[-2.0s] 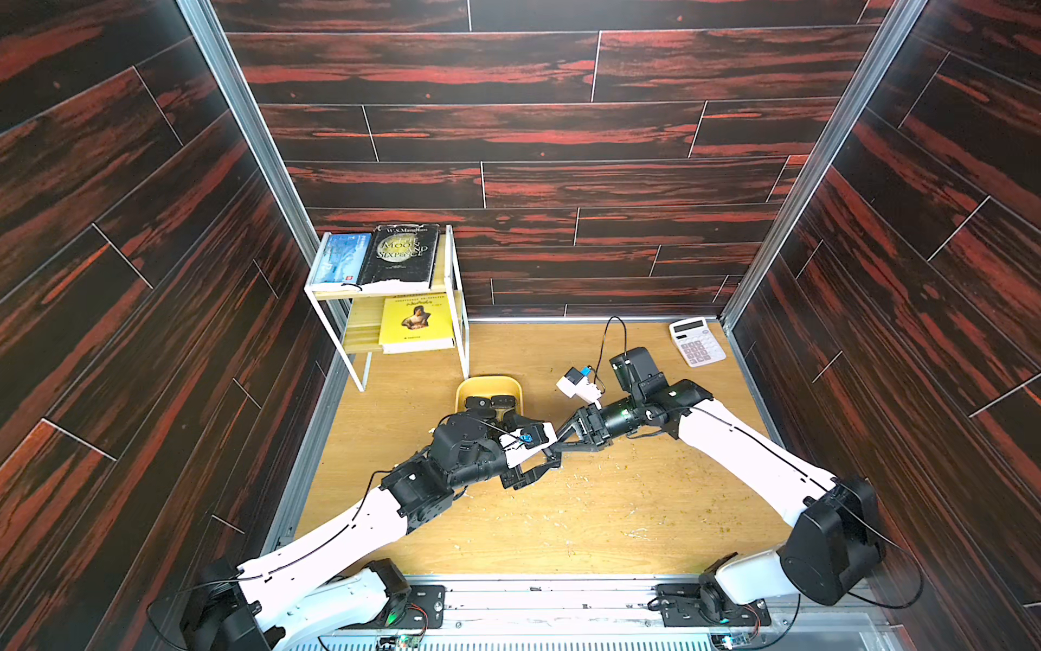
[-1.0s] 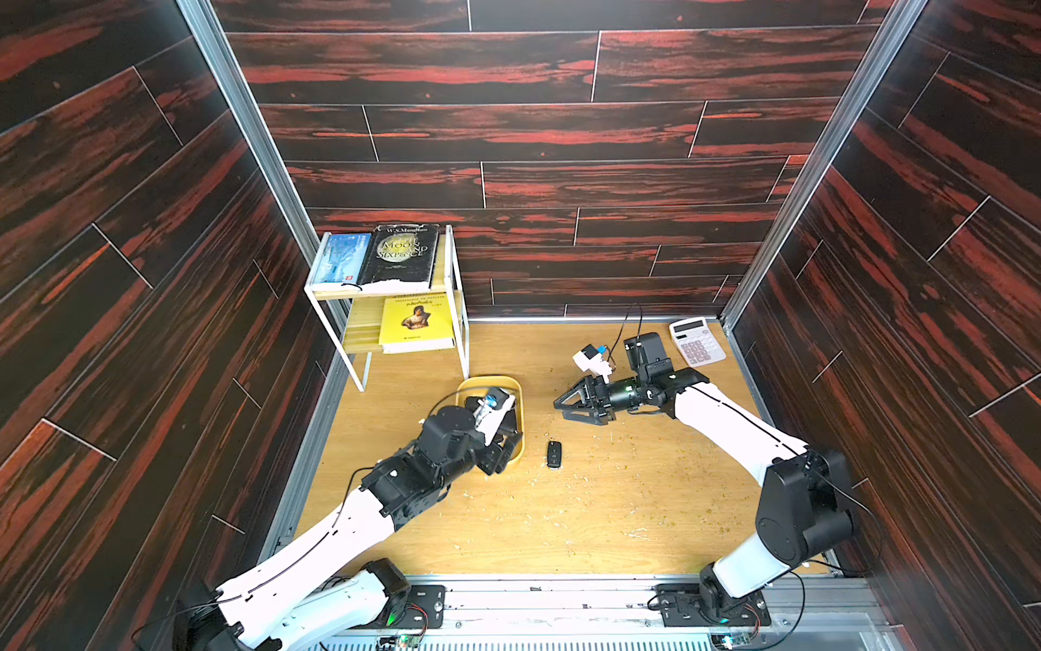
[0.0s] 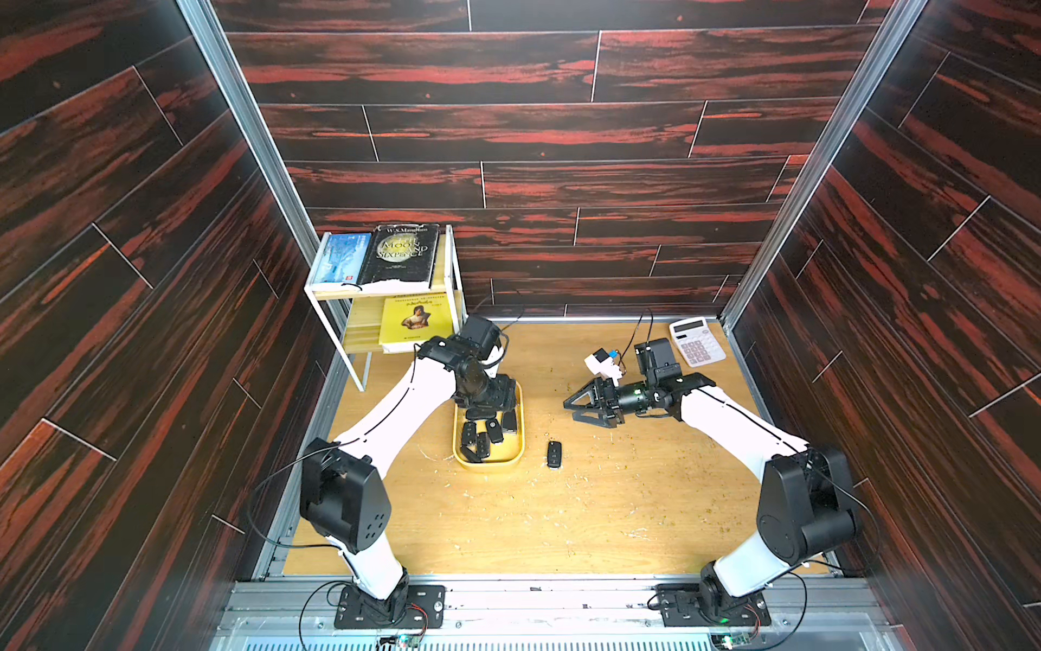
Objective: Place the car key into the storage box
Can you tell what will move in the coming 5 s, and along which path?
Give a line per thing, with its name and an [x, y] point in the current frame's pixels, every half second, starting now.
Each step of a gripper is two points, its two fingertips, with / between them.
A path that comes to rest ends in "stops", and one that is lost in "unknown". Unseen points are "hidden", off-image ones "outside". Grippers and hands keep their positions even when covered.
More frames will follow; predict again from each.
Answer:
robot's left gripper: [486, 403]/[515, 406] [484, 429]/[512, 429] [475, 432]/[502, 430] [475, 428]/[501, 425] [473, 425]/[509, 420] [481, 403]/[517, 396] [499, 370]/[524, 353] [443, 387]/[461, 360] [418, 419]/[435, 386] [428, 447]/[446, 413] [428, 447]/[447, 414]
robot's right gripper: [565, 405]/[573, 417] [567, 406]/[575, 418] [568, 409]/[577, 421] [570, 410]/[579, 423] [571, 410]/[580, 422] [573, 408]/[586, 422] [573, 418]/[601, 423] [559, 444]/[593, 435] [553, 466]/[584, 454] [544, 464]/[574, 453] [548, 462]/[564, 456]

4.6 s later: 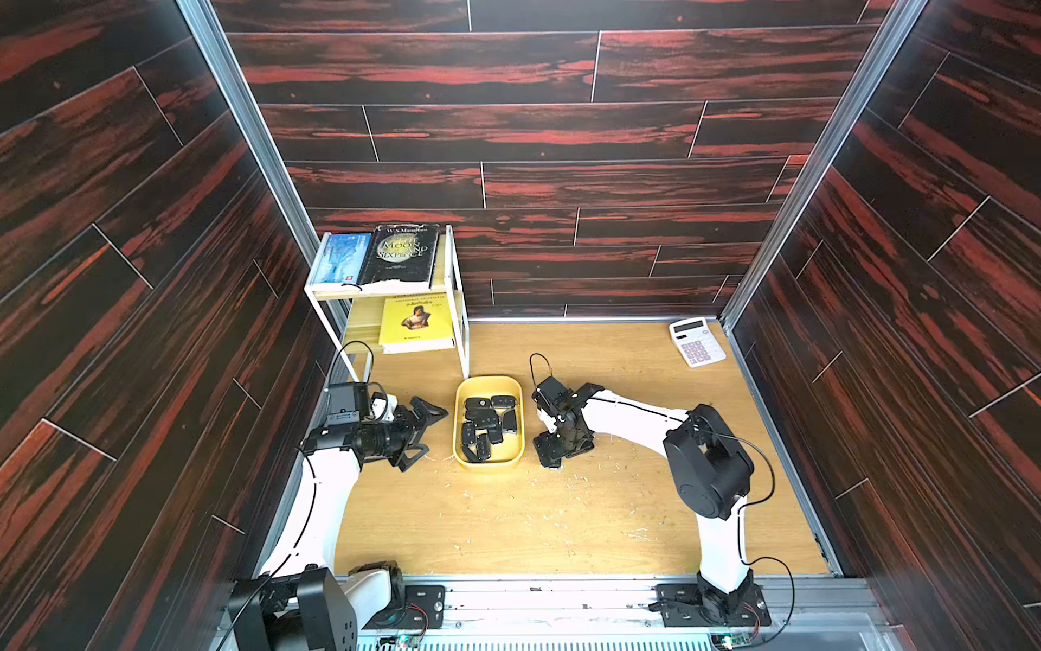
black car key: [553, 454] [546, 441] [540, 429] [514, 400] [494, 400] [491, 403] [491, 411] [491, 421] stops
robot's left gripper: [428, 447]/[446, 413] [428, 447]/[447, 415] [426, 447]/[446, 415] [421, 439]/[443, 409] [428, 442]/[449, 419] [445, 436]/[458, 425] [451, 430]/[457, 425] [451, 430]/[458, 425] [453, 431]/[459, 425] [450, 433]/[462, 424] [437, 427]/[466, 406]
robot's right gripper: [542, 463]/[571, 453] [550, 461]/[563, 457] [544, 446]/[557, 441] [505, 400]/[520, 394] [492, 411]/[505, 405] [489, 410]/[502, 404] [486, 421]/[499, 415] [499, 429]/[511, 423] [487, 429]/[513, 417] [481, 416]/[516, 401] [485, 382]/[525, 363]

